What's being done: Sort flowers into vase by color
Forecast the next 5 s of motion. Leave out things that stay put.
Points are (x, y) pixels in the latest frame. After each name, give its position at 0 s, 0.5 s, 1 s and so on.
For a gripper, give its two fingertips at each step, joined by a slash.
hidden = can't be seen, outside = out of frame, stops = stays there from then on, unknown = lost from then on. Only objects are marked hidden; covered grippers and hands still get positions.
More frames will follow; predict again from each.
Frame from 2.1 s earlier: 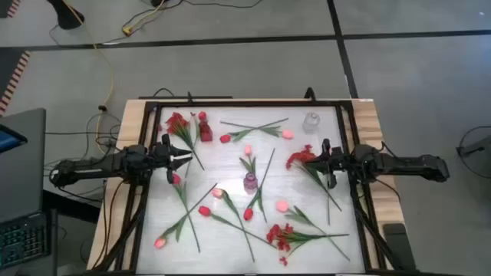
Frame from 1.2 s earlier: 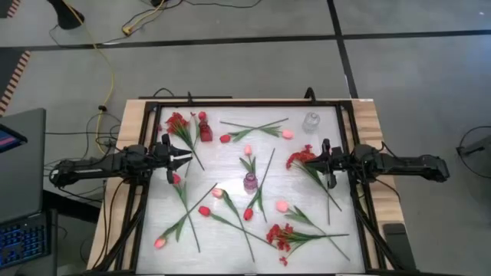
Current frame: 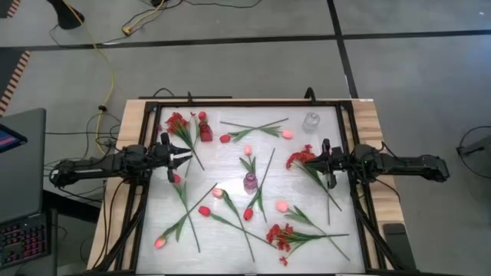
robot's left gripper: (192, 150)/(193, 155) (191, 149)/(192, 153) (190, 147)/(191, 150) (191, 138)/(192, 142) (209, 133)/(210, 137) (215, 130)/(217, 135) (216, 129)/(220, 140) stops
robot's right gripper: (304, 165)/(304, 163) (304, 165)/(304, 163) (308, 158)/(308, 156) (304, 156)/(304, 155) (318, 162)/(319, 161) (323, 172)/(328, 171) (325, 177)/(334, 175) (325, 178)/(333, 176) (325, 183)/(334, 182) (324, 186)/(330, 185) (324, 180)/(325, 180)

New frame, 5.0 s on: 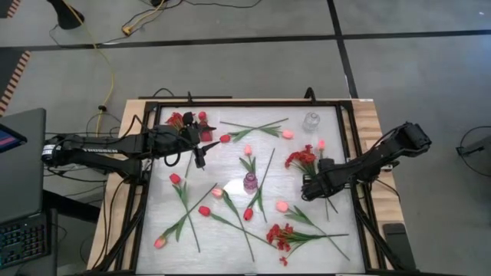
pink tulip: (323, 175) (315, 133) (316, 111) (320, 95) (323, 78) (326, 75) (325, 76) (325, 76) (324, 79) (319, 86) (313, 90)
robot's right gripper: (324, 180)/(325, 180) (316, 150)/(316, 150) (329, 104)/(330, 104) (335, 97)/(336, 97) (316, 87)/(316, 87) (322, 87)/(323, 87) (319, 87)/(319, 87) (321, 85)/(321, 85) (319, 90)/(320, 90) (316, 96)/(318, 95) (311, 103)/(319, 101)

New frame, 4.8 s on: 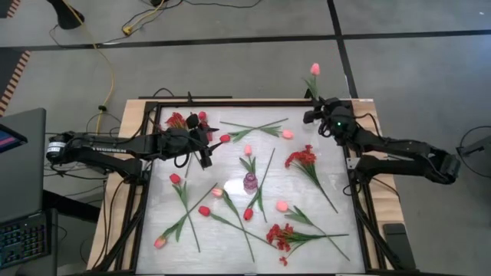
robot's left gripper: (219, 130)/(223, 141) (219, 130)/(223, 141) (221, 135)/(224, 146) (226, 141)/(228, 152) (242, 122)/(243, 132) (239, 117)/(238, 126) (233, 118)/(232, 126) (227, 123)/(226, 130) (226, 125)/(226, 126) (233, 122)/(233, 122) (227, 133)/(227, 133)
robot's right gripper: (314, 99)/(319, 98) (309, 113)/(317, 109) (300, 135)/(306, 130) (286, 160)/(290, 153) (288, 178)/(291, 170) (292, 179)/(295, 172) (292, 177)/(296, 170) (292, 177)/(295, 169) (291, 178)/(294, 170) (289, 171)/(293, 164) (277, 168)/(281, 161)

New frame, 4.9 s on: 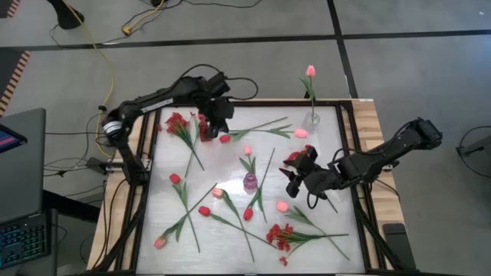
pink tulip: (272, 131) (269, 125) (264, 117) (267, 138) (267, 139) (269, 143) (291, 127) (313, 110) (335, 94) (331, 92) (325, 93)
robot's left gripper: (227, 132)/(227, 132) (231, 134)/(231, 134) (241, 145)/(241, 145) (244, 152)/(244, 152) (244, 152)/(244, 152) (244, 151)/(244, 152) (233, 133)/(234, 145) (234, 139)/(234, 150) stops
robot's right gripper: (279, 168)/(283, 161) (265, 168)/(269, 156) (251, 159)/(255, 145) (249, 156)/(252, 140) (249, 149)/(252, 140) (251, 143)/(251, 143) (282, 131)/(282, 131) (321, 110)/(321, 109) (325, 103)/(326, 102) (322, 99)/(323, 99) (317, 102)/(318, 102)

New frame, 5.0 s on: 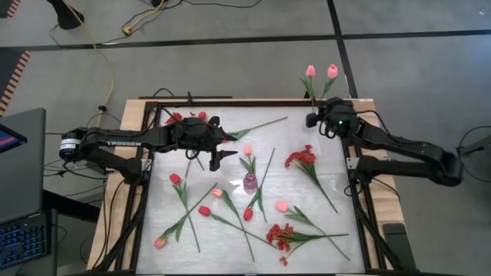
pink tulip: (325, 93) (320, 96) (325, 103) (329, 110) stops
pink tulip: (308, 225) (308, 225) (308, 225) (308, 225) (308, 225) (308, 225) (308, 225) (308, 224) (306, 210) (301, 176) (301, 149)
robot's left gripper: (237, 140)/(238, 152) (236, 142)/(237, 153) (236, 142)/(237, 153) (236, 142)/(236, 153) (230, 153)/(229, 163) (222, 174)/(220, 184) (228, 171)/(224, 183) (228, 170)/(225, 181) (228, 169)/(225, 181) (229, 169)/(226, 180) (232, 166)/(229, 178)
robot's right gripper: (317, 102)/(318, 102) (315, 105)/(317, 104) (314, 109)/(321, 106) (319, 121)/(330, 115) (311, 147)/(319, 141) (303, 193)/(304, 182) (314, 228)/(319, 218) (318, 232)/(325, 223) (319, 230)/(320, 229) (303, 201)/(303, 201) (311, 133)/(311, 133)

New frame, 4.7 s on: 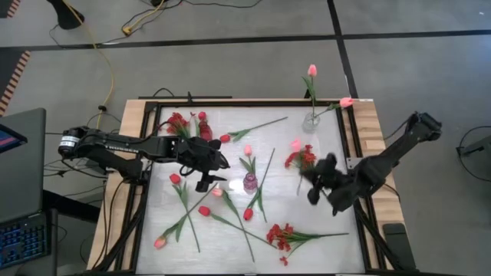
pink tulip: (299, 162) (303, 140) (306, 118) (310, 96) (308, 94) (305, 95) (303, 99) (301, 102) (305, 105) (308, 108) (303, 111)
robot's right gripper: (300, 173)/(300, 172) (315, 120)/(316, 119) (324, 106)/(325, 106) (316, 101)/(317, 101) (314, 99)/(315, 99) (312, 99)/(312, 99) (310, 101)/(312, 101) (307, 104)/(312, 102) (309, 103)/(321, 97) (312, 108)/(323, 103) (315, 113)/(326, 108)

